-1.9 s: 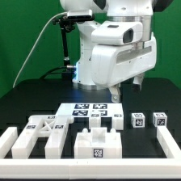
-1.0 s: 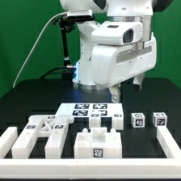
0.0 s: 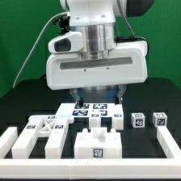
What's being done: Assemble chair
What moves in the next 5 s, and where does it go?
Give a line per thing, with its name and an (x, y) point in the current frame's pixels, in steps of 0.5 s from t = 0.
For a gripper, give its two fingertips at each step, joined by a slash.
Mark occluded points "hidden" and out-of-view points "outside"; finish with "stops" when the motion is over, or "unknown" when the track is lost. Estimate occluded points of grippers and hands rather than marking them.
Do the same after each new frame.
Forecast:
white chair seat: (98, 145) (98, 145) (98, 145) (104, 145) (109, 145) (112, 145) (130, 147) (143, 149) (146, 151) stops
gripper: (83, 106)/(114, 104) (72, 125)/(102, 124) (72, 141)/(101, 140) (80, 141)/(93, 140) (86, 141)/(87, 141) (86, 141)/(87, 141) (104, 144)/(105, 144) (120, 146)/(121, 146) (118, 149)/(123, 148) (106, 149)/(135, 148) (105, 150)/(136, 148)

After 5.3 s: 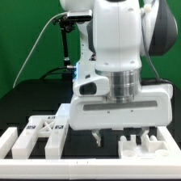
white chair leg: (118, 120) (118, 120) (118, 120) (118, 120) (118, 120) (118, 120) (118, 119) (121, 117) (124, 114) (130, 110) (140, 104)
gripper: (104, 145)/(136, 143) (102, 120)/(132, 118) (104, 113)/(131, 112) (104, 112)/(130, 112) (103, 117)/(128, 117) (109, 117)/(134, 117) (111, 118)/(134, 118) (117, 118)/(128, 118) (119, 112)/(130, 112) (126, 104)/(137, 104) (140, 89)/(154, 87)

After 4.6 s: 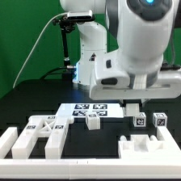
white chair leg: (132, 109) (142, 103) (154, 108) (160, 114) (162, 120) (164, 130) (164, 136) (163, 137) stops
gripper: (126, 104)/(137, 104) (143, 87)/(157, 86) (147, 91)/(161, 89) (150, 99)/(164, 97) (156, 109)/(170, 107) (154, 117)/(168, 116) (154, 124)/(168, 122) (154, 125)/(169, 123) (146, 126)/(177, 122) (148, 126)/(179, 122) (151, 130)/outside

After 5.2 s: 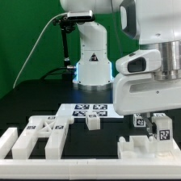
gripper: (156, 132)/outside (159, 130)/(175, 131) (159, 130)/(168, 135) (158, 129)/(168, 137) (151, 130)/outside (149, 134)/outside (157, 133)/(173, 133) (159, 132)/(162, 137) (160, 131)/(168, 137) (152, 132)/outside (155, 134)/outside

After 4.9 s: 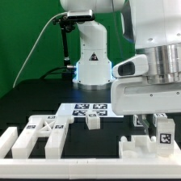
gripper: (152, 134)/outside (158, 134)/(173, 135) (169, 132)/(172, 137) (161, 131)/(176, 138) (147, 135)/(179, 135) (152, 134)/(179, 135) (163, 133)/(171, 137) (169, 132)/(170, 138) (156, 130)/outside (150, 135)/outside (159, 134)/(175, 136)

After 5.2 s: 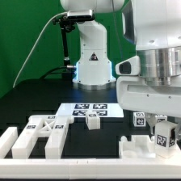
gripper: (160, 134)/(173, 137) (168, 133)/(171, 138) (156, 133)/(178, 138) (147, 136)/outside (155, 136)/(176, 136) (159, 134)/(168, 138) (165, 133)/(165, 139) (156, 134)/outside (151, 138)/outside (158, 138)/(173, 139) (161, 137)/(169, 141)

